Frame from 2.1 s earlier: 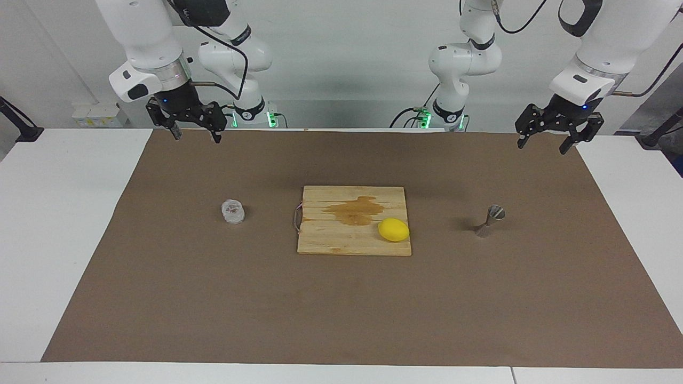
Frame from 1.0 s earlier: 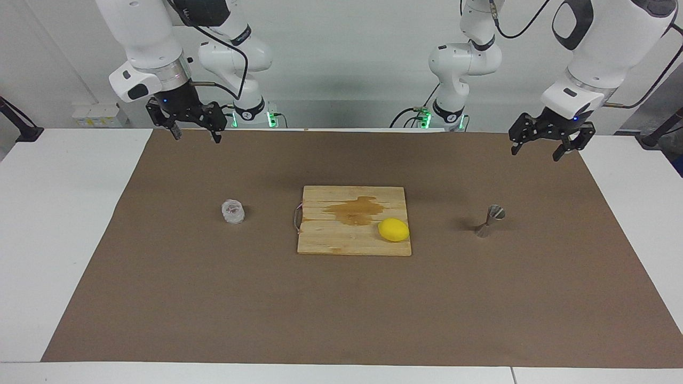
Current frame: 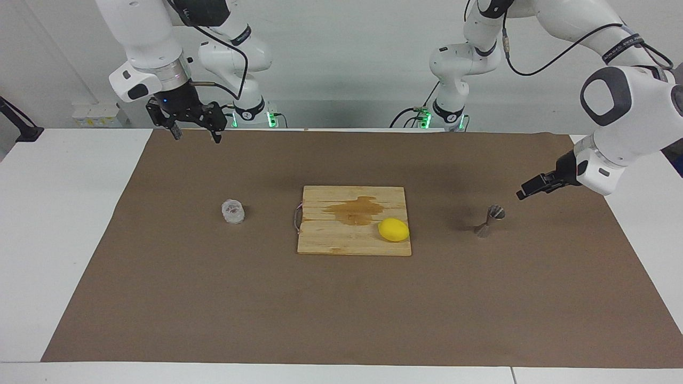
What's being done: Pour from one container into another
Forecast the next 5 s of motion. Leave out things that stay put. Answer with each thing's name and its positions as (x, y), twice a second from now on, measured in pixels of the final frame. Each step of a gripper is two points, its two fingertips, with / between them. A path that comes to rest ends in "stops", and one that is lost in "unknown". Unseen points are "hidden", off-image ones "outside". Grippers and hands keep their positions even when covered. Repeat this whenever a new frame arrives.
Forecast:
robot's left gripper: (521, 196)/(546, 190) (516, 208)/(527, 192) (515, 217)/(519, 194) (517, 226)/(516, 202) (513, 229)/(510, 204) (503, 232)/(499, 207) (502, 232)/(497, 206) (498, 230)/(494, 205) (495, 231)/(491, 206) stops

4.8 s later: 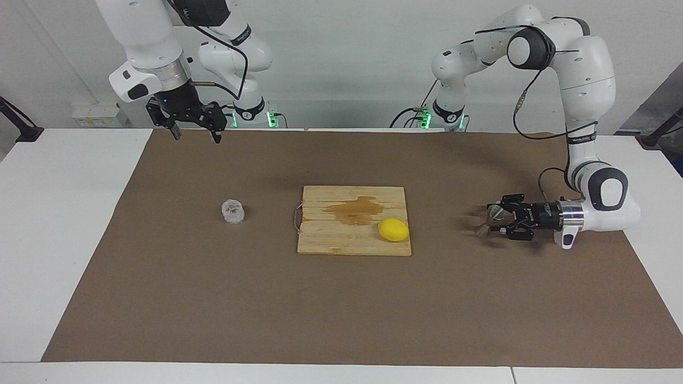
metal jigger: (491, 221) (490, 221) (490, 221) (490, 220) (490, 220) (490, 220) (490, 220) (487, 219) (478, 216) (457, 209) (431, 201)
robot's left gripper: (492, 228)/(488, 208) (490, 227)/(487, 210) (489, 225)/(487, 211) (489, 225)/(487, 213) (488, 224)/(486, 214) (488, 223)/(486, 215) (488, 224)/(486, 215) (485, 224)/(483, 215) (477, 221)/(475, 212) (460, 215)/(458, 206) (430, 205)/(428, 196)

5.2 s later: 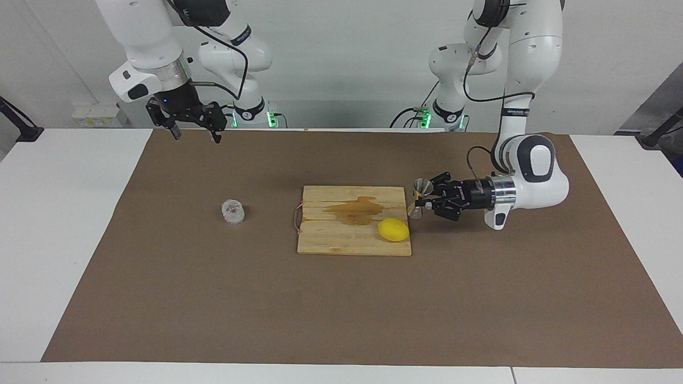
metal jigger: (419, 198) (393, 195) (377, 194) (366, 193) (362, 194) (360, 194) stops
robot's left gripper: (416, 204)/(415, 195) (390, 201)/(388, 192) (375, 200)/(372, 192) (364, 199)/(362, 191) (358, 199)/(355, 191) (358, 200)/(355, 193) (355, 200)/(352, 193) stops

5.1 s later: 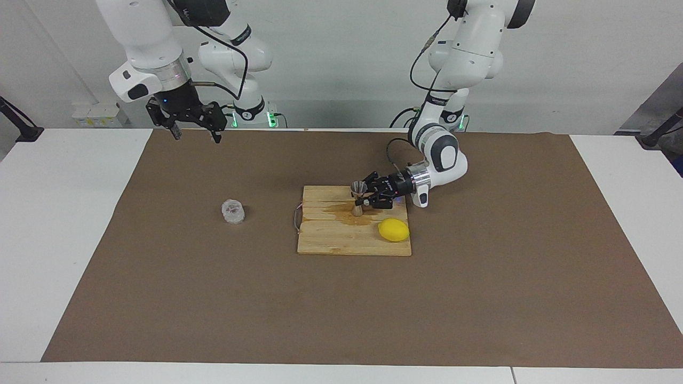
robot's left gripper: (356, 205)/(352, 197) (362, 210)/(353, 191) (367, 212)/(356, 191) (380, 212)/(371, 192) (402, 207)/(394, 187) (430, 204)/(425, 188) (445, 202)/(445, 187) (471, 197)/(479, 185) (494, 189)/(512, 181) (524, 180)/(552, 181) (537, 161)/(574, 164)
robot's right gripper: (180, 137)/(217, 140) (180, 137)/(217, 140) (180, 137)/(217, 140) (180, 137)/(217, 140) (180, 137)/(217, 140) (162, 135)/(198, 141) (155, 138)/(192, 138) (164, 163)/(201, 151) (181, 184)/(210, 164) (203, 209)/(222, 185) (215, 216)/(229, 191)

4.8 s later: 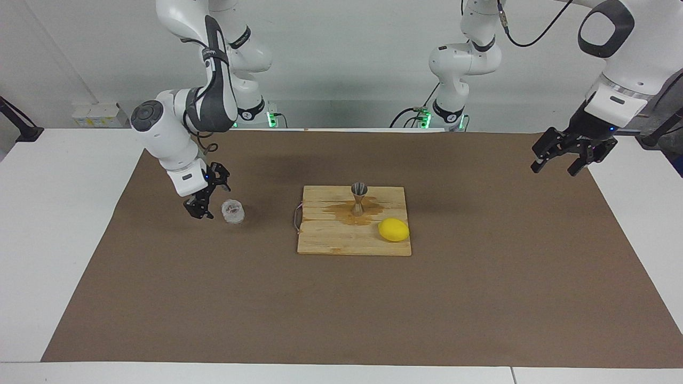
small clear glass: (233, 211) (233, 211) (233, 211) (233, 211) (234, 211) (234, 212) (240, 212) (251, 210) (271, 206) (295, 198) (318, 186)
robot's left gripper: (537, 169)/(571, 171) (518, 144)/(556, 150) (521, 136)/(559, 142) (517, 137)/(554, 140) (520, 137)/(557, 140) (518, 142)/(555, 145) stops
robot's right gripper: (212, 217)/(227, 192) (218, 219)/(231, 195) (222, 221)/(232, 197) (227, 226)/(237, 202) (229, 228)/(239, 204) (231, 226)/(238, 209) (238, 225)/(243, 212) (244, 224)/(250, 211) (268, 220)/(274, 206) (292, 212)/(299, 198) (314, 199)/(320, 185)

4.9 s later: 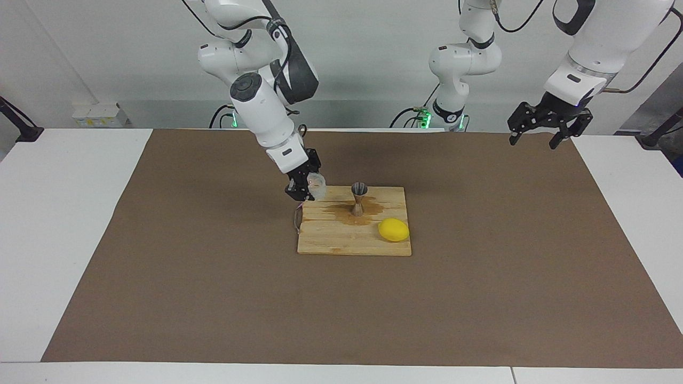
small clear glass: (316, 187) (328, 182) (333, 180) (337, 184) (340, 190) stops
robot's right gripper: (312, 200)/(318, 186) (322, 196)/(327, 182) (326, 195)/(331, 181) (332, 198)/(336, 184) (331, 204)/(335, 190) (335, 207)/(338, 194) (338, 204)/(340, 191) stops

